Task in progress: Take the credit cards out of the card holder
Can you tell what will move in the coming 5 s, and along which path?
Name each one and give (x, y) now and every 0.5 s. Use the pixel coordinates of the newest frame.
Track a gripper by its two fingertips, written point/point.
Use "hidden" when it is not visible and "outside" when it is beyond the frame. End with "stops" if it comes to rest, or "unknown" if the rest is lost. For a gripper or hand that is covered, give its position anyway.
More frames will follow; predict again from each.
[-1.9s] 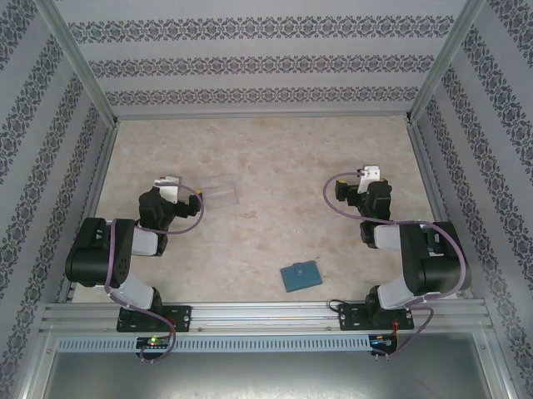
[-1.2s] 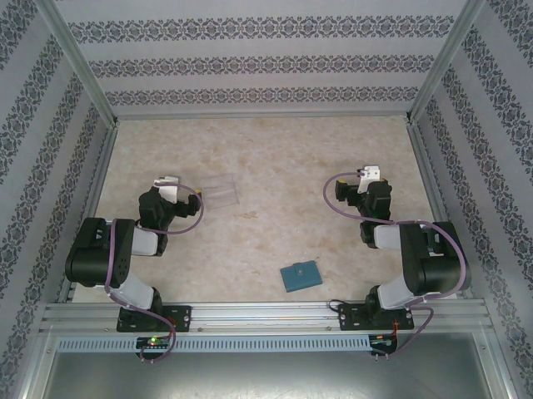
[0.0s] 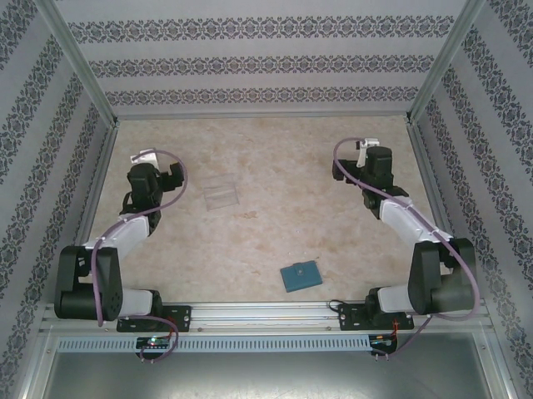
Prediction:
clear acrylic card stand: (220, 191) (220, 191) (220, 191) (220, 191) (226, 190) (236, 187) (248, 183) (256, 181) stops
robot's left gripper: (144, 169)/(174, 163) (168, 178)/(185, 169) (195, 181)/(201, 177) (202, 186)/(205, 185) (207, 183)/(208, 182) (225, 180)/(225, 180) (240, 171)/(241, 171) (239, 172)/(243, 172) (234, 167)/(243, 166) (215, 182)/(227, 181) (207, 190)/(220, 190)
robot's right gripper: (337, 162)/(365, 162) (307, 175)/(327, 177) (299, 177)/(319, 177) (300, 178)/(320, 179) (300, 178)/(320, 179) (301, 179)/(321, 180) (302, 179)/(323, 180) (304, 182)/(325, 182) (303, 195)/(324, 199) (298, 235)/(317, 259) (298, 258)/(313, 286)

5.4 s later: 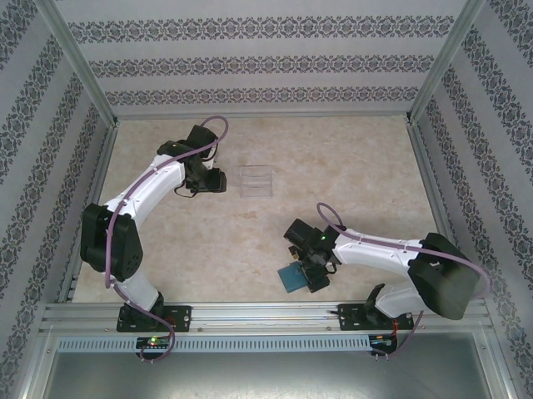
teal card holder: (298, 276) (286, 266) (274, 255) (261, 245) stops
robot's left gripper: (208, 188)/(221, 188) (208, 188)/(221, 188) (200, 195)/(213, 194) (198, 205)/(211, 203) (226, 221)/(237, 220) (255, 242)/(266, 241) (258, 241)/(266, 241) (253, 240)/(262, 240) (254, 245)/(261, 246) (257, 245)/(259, 245) (257, 244)/(257, 244)
robot's right gripper: (295, 261)/(308, 286) (283, 250)/(297, 268) (254, 235)/(275, 241) (247, 238)/(273, 237) (264, 229)/(281, 233) (277, 231)/(287, 236) (275, 231)/(285, 237) (273, 233)/(281, 238) (271, 235)/(280, 240) (266, 240)/(274, 244) (267, 243)/(268, 244)

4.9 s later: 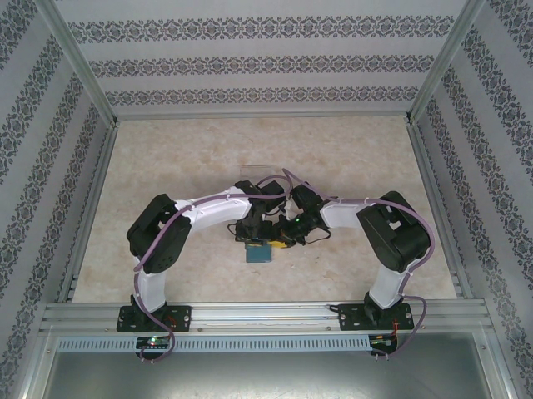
robot's left gripper: (257, 244)/(257, 244) (248, 242)/(248, 243) (235, 243)/(243, 243) (242, 244)/(244, 244) (242, 248)/(242, 248) (242, 248)/(243, 248) (242, 248)/(243, 248) (242, 248)/(243, 248) (242, 248)/(242, 248) (241, 247)/(241, 247) (236, 242)/(236, 242)
robot's right gripper: (267, 243)/(269, 245) (268, 243)/(268, 243) (270, 242)/(272, 243) (268, 242)/(274, 244) (258, 234)/(279, 235) (248, 232)/(274, 230) (247, 234)/(273, 231) (249, 234)/(274, 231) (252, 233)/(276, 230) (260, 230)/(280, 227) (274, 232)/(291, 230)

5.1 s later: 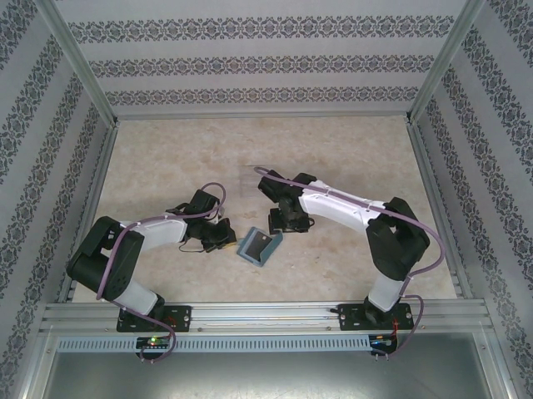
teal card holder: (259, 246) (257, 245) (260, 241) (259, 238) stops
black credit card: (258, 246) (256, 245) (257, 240) (255, 237) stops
robot's left gripper: (235, 241)/(235, 241) (235, 241)/(235, 241) (234, 240)/(234, 240) (219, 231)/(228, 227) (240, 238)/(252, 235) (236, 240)/(245, 238) (237, 240)/(244, 238) (237, 239)/(245, 237) (240, 230)/(246, 228) stops
robot's right gripper: (275, 233)/(292, 232) (272, 250)/(288, 250) (275, 250)/(279, 250) (272, 240)/(274, 240) (270, 242)/(272, 242) (270, 242)/(276, 243) (281, 241)/(300, 240) (283, 243)/(301, 240) (274, 225)/(290, 224) (255, 220)/(261, 221) (263, 234)/(268, 236)

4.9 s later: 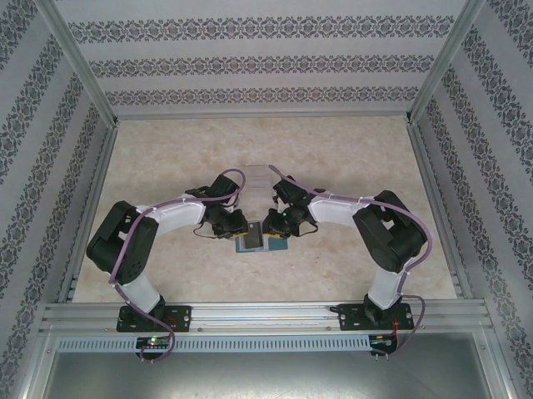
robot's right gripper: (263, 234)/(268, 236) (262, 233)/(267, 235) (256, 228)/(260, 230) (255, 229)/(258, 230) (255, 231)/(259, 233) (257, 230)/(262, 232) (259, 230)/(263, 231) (259, 232)/(264, 234) (259, 233)/(262, 234) (260, 234)/(261, 234) (270, 233)/(270, 233)

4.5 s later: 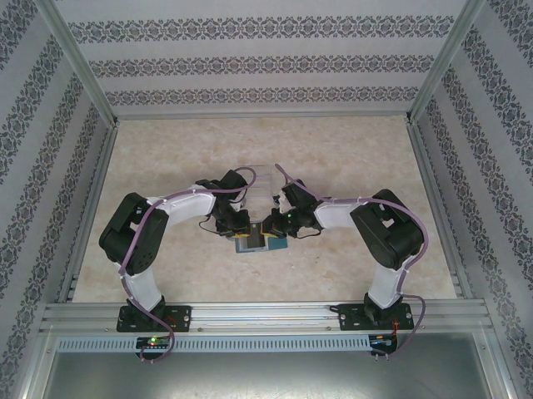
black credit card: (256, 234) (262, 234) (268, 234) (271, 235) (268, 235) (267, 235) (267, 228) (264, 212) (260, 195) (259, 186) (257, 183)
robot's left gripper: (244, 235)/(247, 235) (243, 235)/(247, 234) (242, 235)/(246, 235) (242, 235)/(246, 235) (242, 235)/(246, 235) (242, 235)/(246, 235) (239, 234)/(243, 233) (227, 221)/(231, 219) (209, 225)/(213, 223) stops
robot's right gripper: (260, 233)/(261, 234) (270, 233)/(271, 233) (277, 232)/(277, 233) (273, 231)/(275, 232) (266, 232)/(270, 233) (267, 232)/(269, 233) (268, 228)/(269, 229) (264, 205)/(264, 205) (260, 192)/(260, 192) (259, 183)/(259, 183) (258, 179)/(258, 179)

